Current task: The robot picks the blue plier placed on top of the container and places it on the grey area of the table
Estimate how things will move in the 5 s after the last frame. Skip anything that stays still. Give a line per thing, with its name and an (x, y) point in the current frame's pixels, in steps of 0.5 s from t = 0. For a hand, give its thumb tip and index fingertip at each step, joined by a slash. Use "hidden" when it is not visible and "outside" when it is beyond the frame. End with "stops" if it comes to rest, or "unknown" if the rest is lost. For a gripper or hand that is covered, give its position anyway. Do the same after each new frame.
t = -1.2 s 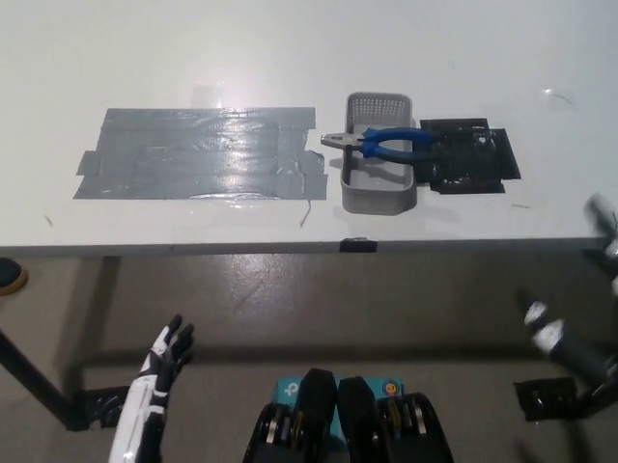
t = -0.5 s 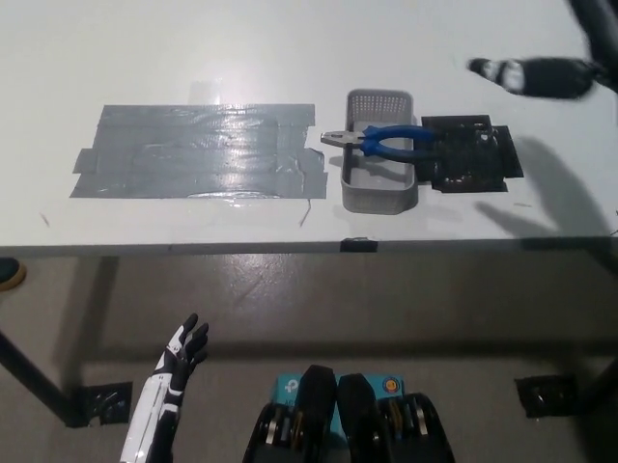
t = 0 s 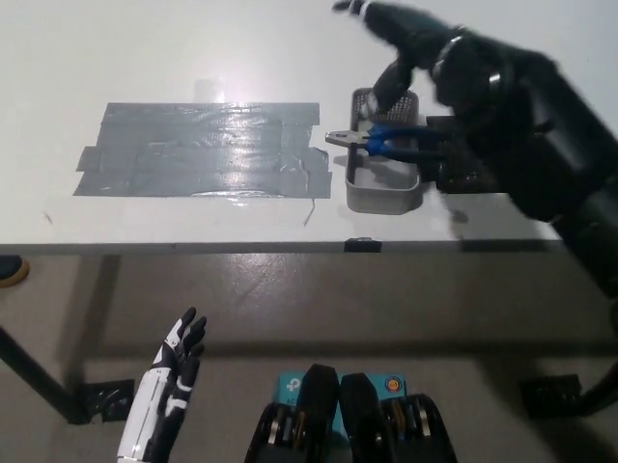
blue-handled pliers: (384, 143) (384, 143) (384, 143) (384, 143) (384, 143) (384, 143) (384, 141) (384, 127) (384, 73) (341, 27) (250, 94)
left robot hand: (195, 358)/(192, 309) (216, 360)/(191, 307) (209, 356)/(189, 303) (209, 355)/(189, 303) (211, 353)/(190, 300) (211, 349)/(192, 296) (211, 344)/(194, 292) (211, 340)/(196, 290) (211, 337)/(199, 287) (211, 337)/(200, 288) (218, 347)/(206, 297)
right robot hand: (364, 114)/(334, 7) (381, 148)/(357, 68) (391, 159)/(377, 71) (391, 171)/(374, 87) (384, 174)/(369, 90) (387, 178)/(371, 103) (389, 179)/(373, 113) (384, 158)/(373, 98) (387, 101)/(374, 58) (346, 58)/(332, 14) (258, 123)/(240, 76)

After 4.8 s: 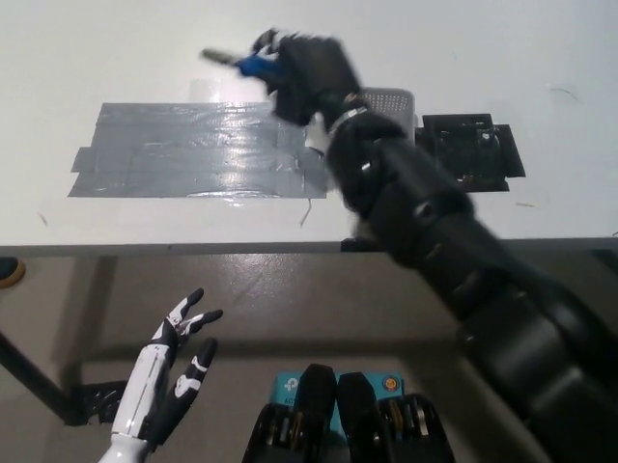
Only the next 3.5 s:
blue-handled pliers: (266, 69) (222, 140) (234, 179) (239, 179) stops
left robot hand: (213, 339)/(202, 289) (228, 363)/(214, 311) (236, 361)/(220, 308) (241, 357)/(224, 301) (241, 338)/(218, 281) (224, 314)/(224, 265) (215, 309)/(218, 262) (206, 313)/(208, 266)
right robot hand: (275, 99)/(255, 49) (229, 167)/(215, 122) (257, 180)/(247, 93) (262, 37)/(276, 12) outside (392, 164)/(443, 46) (437, 283)/(489, 169) (459, 346)/(503, 234)

